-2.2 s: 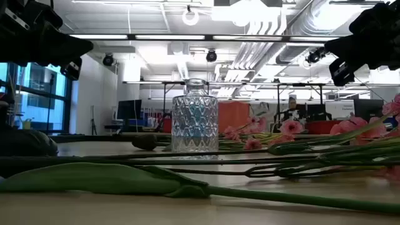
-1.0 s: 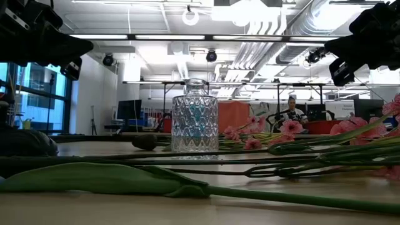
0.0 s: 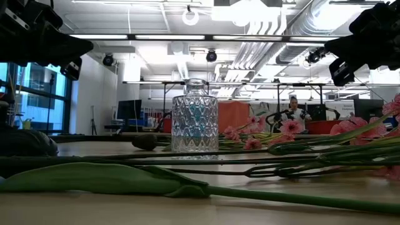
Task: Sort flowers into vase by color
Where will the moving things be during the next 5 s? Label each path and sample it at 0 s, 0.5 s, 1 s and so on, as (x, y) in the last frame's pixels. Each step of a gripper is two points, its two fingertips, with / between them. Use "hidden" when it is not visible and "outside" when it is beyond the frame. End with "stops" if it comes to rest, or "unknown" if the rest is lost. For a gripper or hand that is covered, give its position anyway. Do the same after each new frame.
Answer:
robot's right gripper: (326, 48)/(326, 48) (326, 48)/(326, 48) (326, 48)/(326, 48) (326, 48)/(326, 48) (326, 48)/(326, 48) (326, 48)/(326, 48) (326, 48)/(326, 48) (325, 41)/(325, 41) outside (291, 3)/(291, 5) (230, 43)/(234, 51)

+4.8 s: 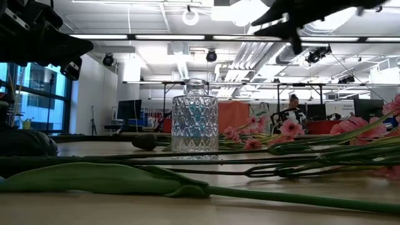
dark tulip with short leaves: (184, 143) (184, 143) (184, 143) (184, 143) (183, 138) (178, 110) (173, 82) (172, 54) (198, 30) (240, 18) (206, 23)
pink flower bunch: (241, 136) (241, 136) (241, 136) (241, 136) (240, 136) (238, 136) (236, 136) (234, 137) stops
robot's right gripper: (248, 28)/(251, 36) (213, 42)/(216, 54) (206, 75)/(205, 85) (207, 136)/(206, 139) (202, 139)/(202, 139) (203, 144)/(202, 144) (201, 152)/(201, 151) (159, 29)/(159, 29) (185, 22)/(185, 22) (239, 13)/(239, 13) (200, 26)/(200, 26)

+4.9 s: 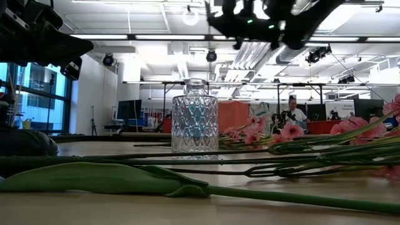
dark tulip with short leaves: (209, 16) (194, 54) (190, 71) (192, 83) (196, 89) (198, 91) stops
dark tulip with long leaves: (169, 184) (169, 184) (169, 184) (169, 184) (169, 184) (169, 184) (169, 184) (169, 184) (169, 184) (226, 128) (283, 72)
pink flower bunch with thick stem: (275, 150) (275, 150) (275, 150) (275, 150) (275, 150) (275, 150) (275, 150) (275, 150) (275, 150) (290, 146) (304, 143)
robot's right gripper: (206, 22)/(206, 22) (188, 46)/(188, 46) (184, 55)/(184, 56) (188, 60)/(190, 63) (228, 70)/(230, 77) (271, 34)/(261, 59) outside/(275, 13) outside/(251, 5) (212, 48)/(205, 96) (232, 201)/(223, 183) (251, 215)/(249, 213)

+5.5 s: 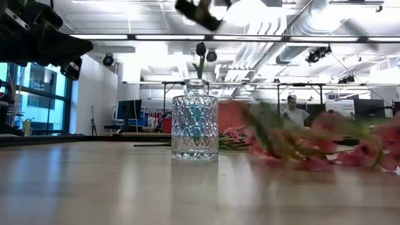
dark tulip with long leaves: (341, 16) (315, 5) (304, 3) hidden (217, 16) (206, 38) (197, 60) (195, 69) (204, 78) (211, 84) (212, 85)
pink flower bunch with thick stem: (319, 139) (262, 156) stops
robot's right gripper: outside outside outside outside outside (203, 27)/(203, 27) (194, 50)/(194, 50) (191, 60)/(191, 60) (201, 63)/(202, 64) (230, 58)/(233, 64) (269, 49)/(271, 59)

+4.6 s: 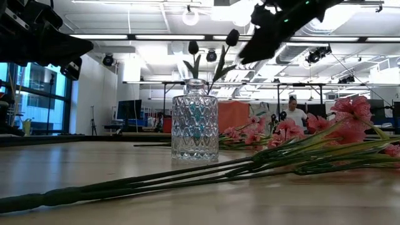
pink flower bunch: (233, 137) (233, 137) (233, 137) (233, 137) (233, 137) (233, 137) (233, 137) (229, 138) (223, 138) stops
robot's left gripper: (92, 48)/(92, 48) (97, 33)/(97, 33) (107, 8)/(107, 8) (157, 63)/(157, 63) (169, 108)/(169, 108) (175, 125)/(176, 124) (180, 138)/(180, 139) (171, 141)/(171, 141) (140, 135)/(140, 135) (138, 141)/(138, 141) (139, 129)/(140, 129)
robot's right gripper: (239, 58)/(242, 64) (271, 44)/(274, 56) (272, 39)/(276, 54) (293, 87)/(293, 87) (279, 77)/(279, 78) (267, 66)/(267, 66) (264, 66)/(264, 67) stops

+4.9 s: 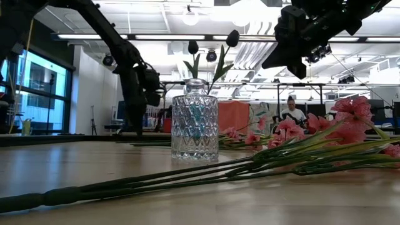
dark tulip with green stem: (176, 142) (176, 142) (176, 142) (174, 139) (171, 116) (174, 70) (182, 42) (191, 14) (195, 3) stops
robot's left gripper: (139, 132)/(139, 131) (152, 126)/(152, 124) (159, 136)/(160, 137) (152, 144)/(152, 145) (139, 112)/(139, 112) (143, 70)/(143, 70) (164, 14)/(164, 14) outside outside outside (194, 10)/(195, 7)
robot's right gripper: (262, 68)/(262, 68) (262, 68)/(262, 68) (262, 68)/(262, 68) (262, 68)/(263, 68) (262, 68)/(262, 68) (260, 64)/(260, 64) outside outside outside outside outside

